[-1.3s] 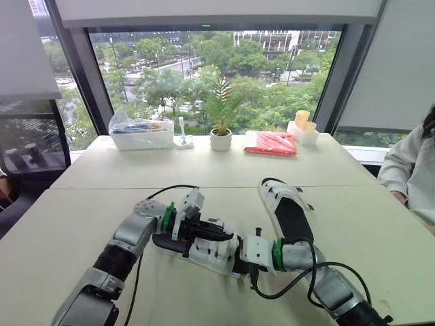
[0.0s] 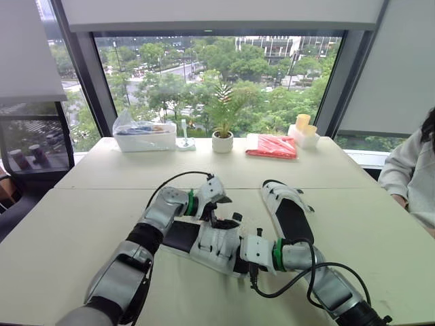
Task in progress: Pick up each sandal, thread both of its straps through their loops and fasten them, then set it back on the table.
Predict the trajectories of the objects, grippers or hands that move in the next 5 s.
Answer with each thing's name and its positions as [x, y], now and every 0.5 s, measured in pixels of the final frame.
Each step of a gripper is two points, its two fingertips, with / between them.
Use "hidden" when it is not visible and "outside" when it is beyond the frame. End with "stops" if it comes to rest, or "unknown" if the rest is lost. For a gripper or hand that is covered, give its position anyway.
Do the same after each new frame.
white and black sandal: [208, 247] [208, 247] [208, 247] [208, 247] [208, 247] [208, 247] [208, 247] [210, 246] [213, 243] stops
left gripper: [232, 201]/[240, 225] [235, 208]/[241, 229] [240, 214]/[241, 224] [239, 212]/[238, 215] [235, 208]/[235, 215] [232, 207]/[233, 220] [229, 206]/[232, 225] [214, 202]/[221, 214] [192, 215]/[196, 223] [202, 231]/[208, 237] [217, 241]/[220, 245]
right gripper: [222, 250]/[222, 253] [221, 249]/[221, 253] [221, 249]/[221, 253] [221, 249]/[221, 253] [221, 249]/[221, 253] [221, 250]/[221, 253] [222, 250]/[222, 253] [225, 251]/[225, 254] [243, 257]/[243, 260] [256, 254]/[256, 257] [264, 253]/[264, 255]

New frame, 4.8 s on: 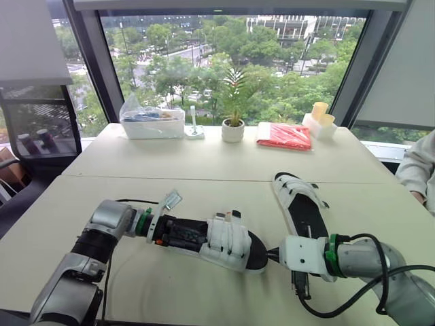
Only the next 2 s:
white and black sandal: [215, 242] [215, 242] [218, 223] [204, 180] [200, 190]
left gripper: [208, 240]/[215, 244] [231, 242]/[228, 247] [234, 216]/[233, 220] [223, 165]/[225, 169] [215, 172]/[217, 176]
right gripper: [264, 252]/[264, 255] [264, 253]/[264, 256] [262, 252]/[262, 255] [259, 248]/[259, 251] [256, 248]/[256, 251]

